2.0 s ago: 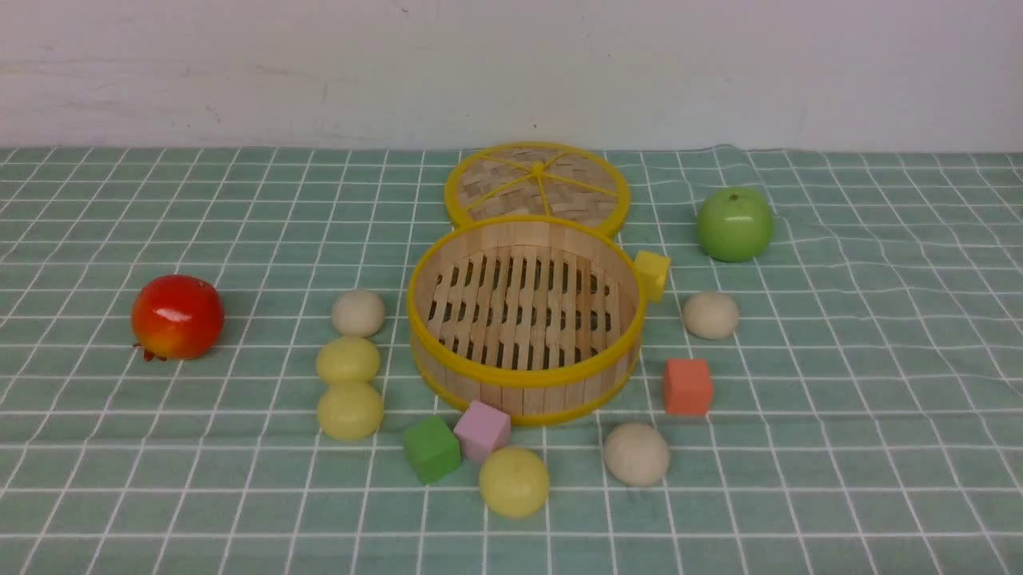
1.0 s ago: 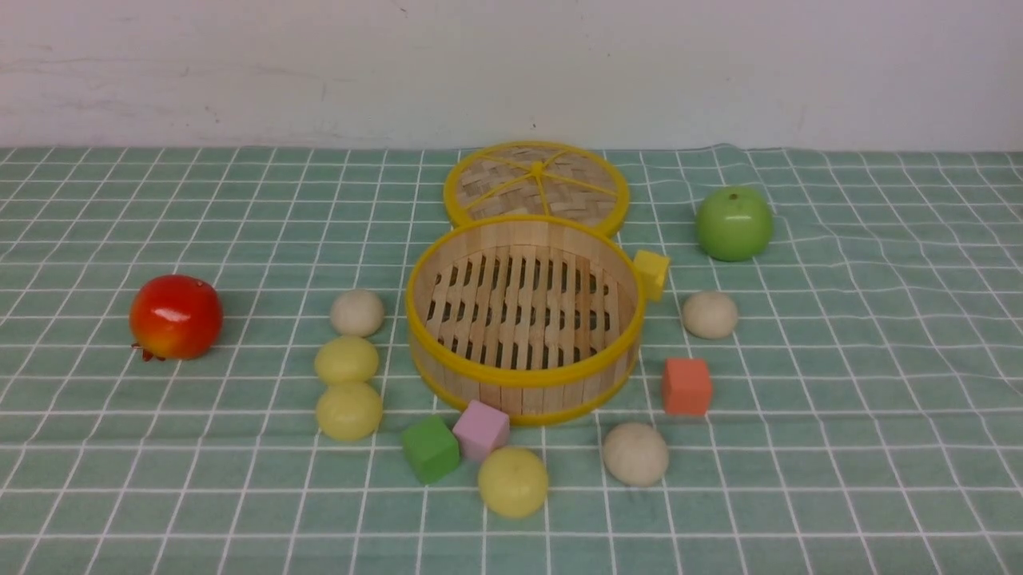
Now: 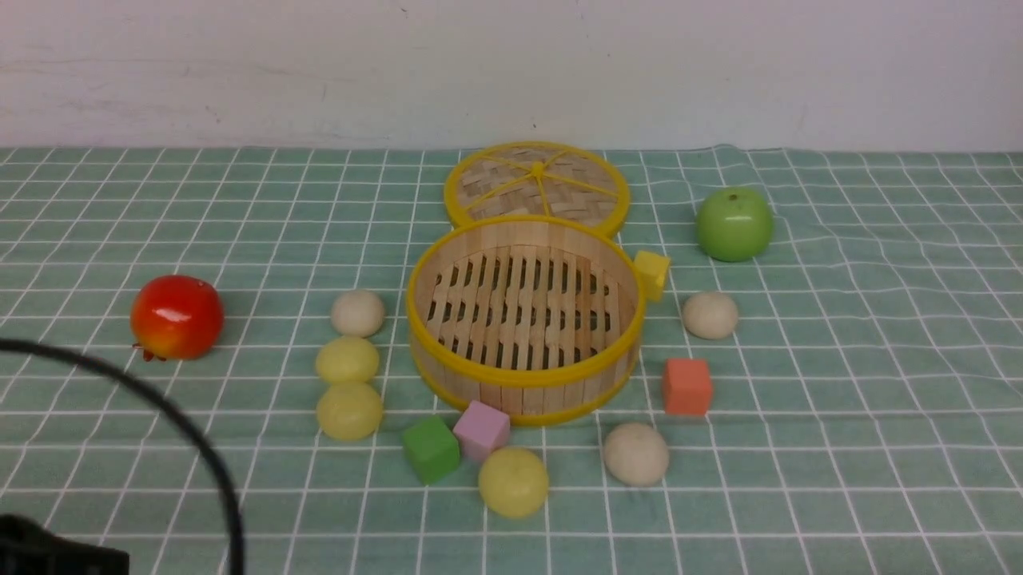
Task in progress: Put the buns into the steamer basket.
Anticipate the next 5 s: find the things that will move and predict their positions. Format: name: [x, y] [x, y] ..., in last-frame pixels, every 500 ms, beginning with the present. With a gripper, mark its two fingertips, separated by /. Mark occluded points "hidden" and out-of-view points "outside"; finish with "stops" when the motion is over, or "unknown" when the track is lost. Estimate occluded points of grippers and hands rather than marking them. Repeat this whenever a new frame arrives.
yellow bun: [348, 410] [348, 410] [348, 410] [350, 413] [373, 393] [490, 342] [517, 345] stops
yellow bun: [347, 363] [347, 363] hidden hidden [347, 363] [347, 363] [347, 363] [347, 363] [347, 363] [352, 358] [376, 335]
robot's left gripper: [97, 573]/[109, 571] [320, 420]/[320, 420] [351, 378]/[376, 381] [337, 390]/[370, 396] [358, 399]/[358, 399] [523, 294]/[523, 294] [514, 338]/[532, 342] [411, 298]/[453, 301] [342, 334]/[364, 337] [338, 336]/[372, 342] [355, 347]/[355, 347]

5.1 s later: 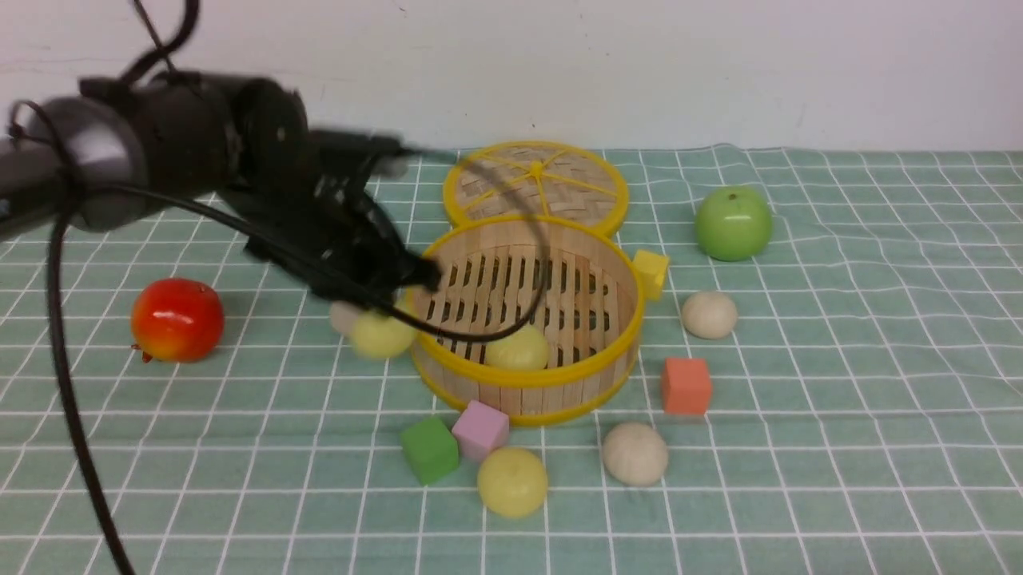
yellow bun: [380, 331] [458, 290] [457, 311] [457, 311] [457, 310] [457, 310] [457, 310] [457, 310] [457, 310] [457, 310] hidden
white bun: [356, 313] [356, 313] [356, 313] [356, 313] [356, 313] [356, 313] [401, 222] [486, 241] [485, 269] [484, 272] hidden
robot's left gripper: [386, 309]/[386, 309] [465, 263]/[465, 263] [454, 301]/[474, 304] [370, 255]/[399, 255] [345, 283]/[374, 283] [345, 291]/[367, 292] [406, 198]/[406, 198] [487, 217]/[487, 217] [478, 251]/[493, 252] [482, 143]/[510, 142] [537, 423]/[537, 423]

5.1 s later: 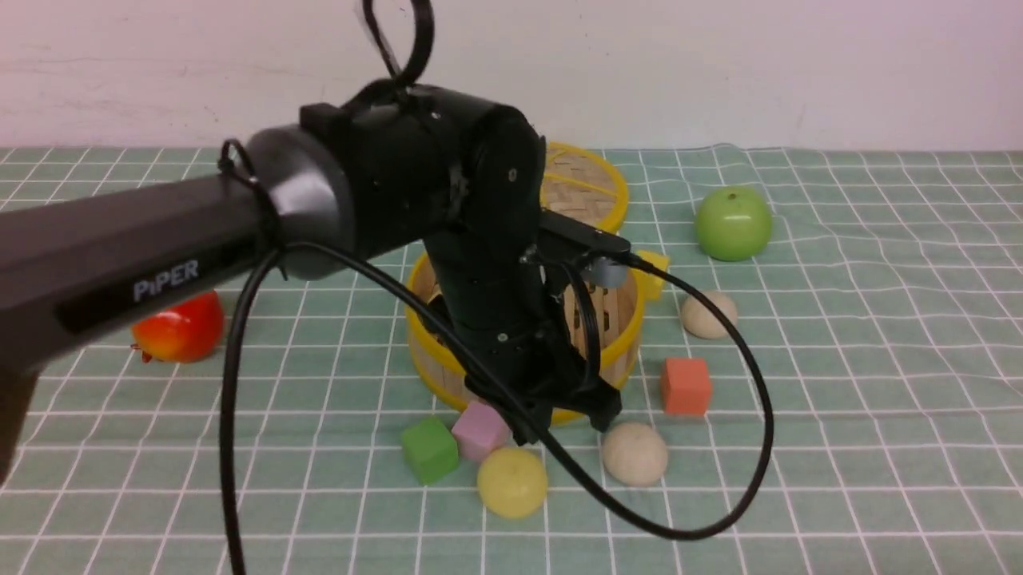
yellow bun: [513, 481] [517, 461] [521, 441] [570, 344] [584, 321] [583, 330] [587, 328] stops
robot's left gripper: [546, 426]/[547, 427] [524, 459]/[558, 478] [530, 476]/[532, 478] [620, 269]/[620, 269] [594, 305]/[594, 305] [586, 309]/[605, 320] [567, 105]/[599, 111] [303, 261]/[303, 261] [210, 490]/[210, 490] stops
robot's right gripper: outside outside outside outside outside outside outside outside outside outside [988, 555]/[995, 555]

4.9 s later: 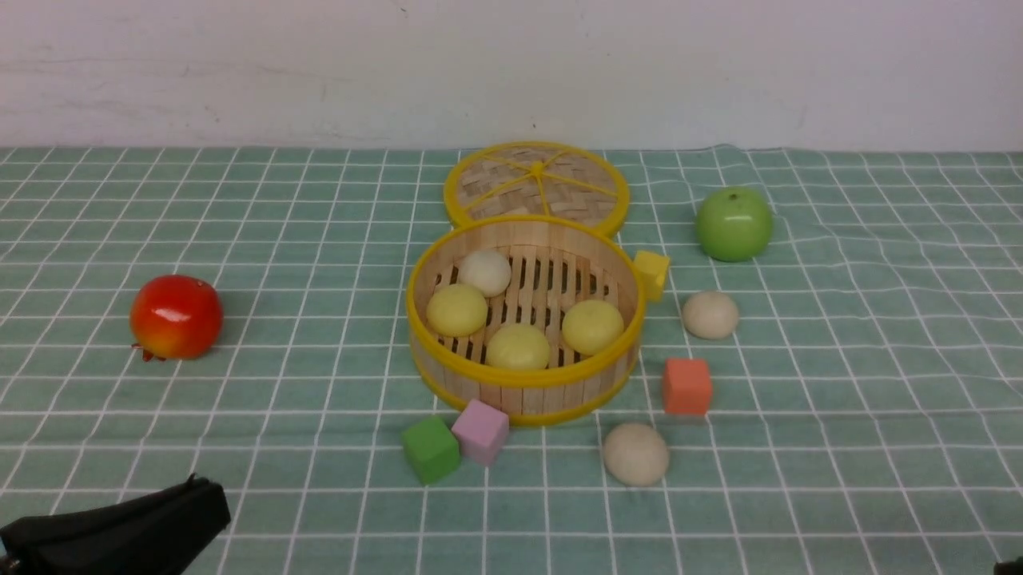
white bun: [636, 454] [636, 454] [636, 454] [635, 433] [612, 362] [554, 283] [534, 257] stops
white bun: [710, 315] hidden hidden hidden [710, 315] [710, 315] [710, 315] [710, 315] [709, 315] [707, 307] [677, 255]
robot's right gripper: outside [754, 427]/[757, 426] [611, 436]/[638, 422] [610, 442]/[629, 432] [577, 269]/[578, 269] [530, 246]/[534, 244] [518, 243]/[567, 225] [728, 255]/[768, 243] [688, 287]/[718, 283] [688, 304]/[712, 301] [662, 228]/[663, 228]

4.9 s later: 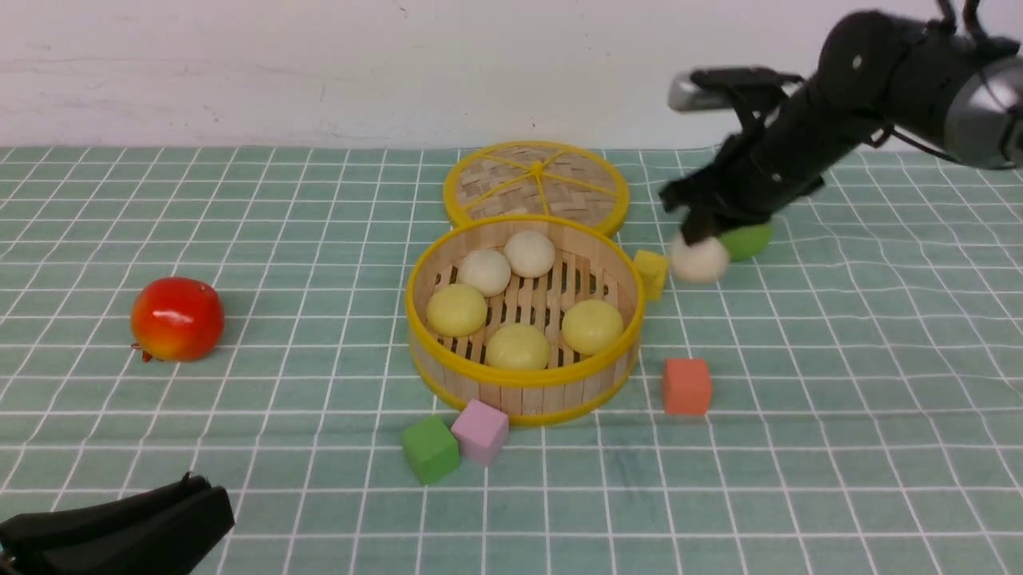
white bun: [699, 257] [571, 248] [572, 273] stops
robot's left gripper: [204, 492]/[218, 499] [203, 492]/[219, 500] [202, 491]/[220, 500] [201, 491]/[221, 501] [201, 491]/[221, 501] [200, 490]/[222, 502] [199, 490]/[223, 502] [198, 489]/[224, 503] [196, 488]/[226, 503] [195, 487]/[226, 502] [6, 527]/[9, 527]
robot's right gripper: [681, 236]/[682, 236] [561, 232]/[562, 232] [550, 262]/[571, 258] [636, 218]/[676, 210] [871, 287]/[881, 285] outside outside outside stops

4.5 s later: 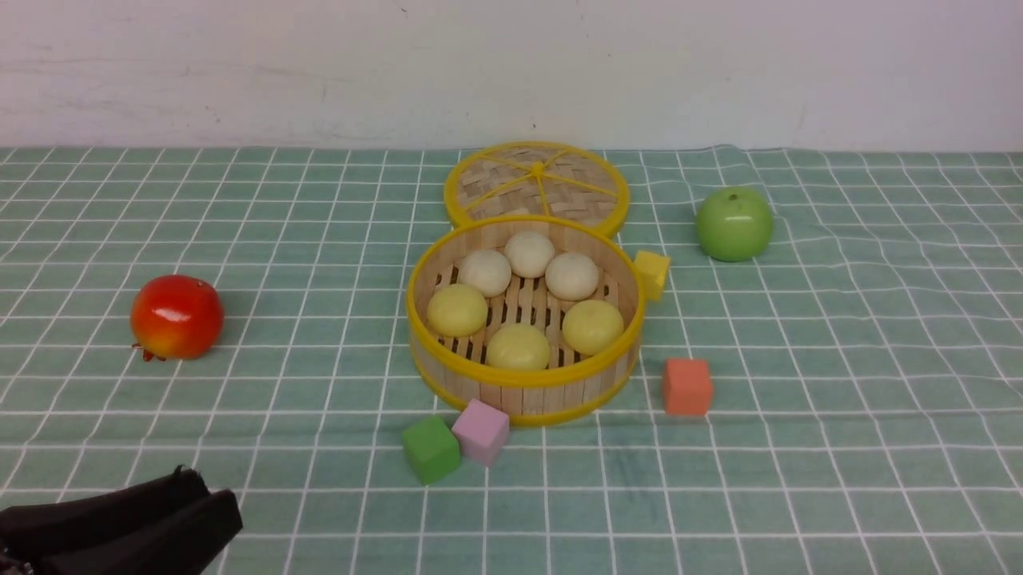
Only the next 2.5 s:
robot's left gripper: [195, 487]/[226, 502] [6, 527]/[9, 527] outside stops

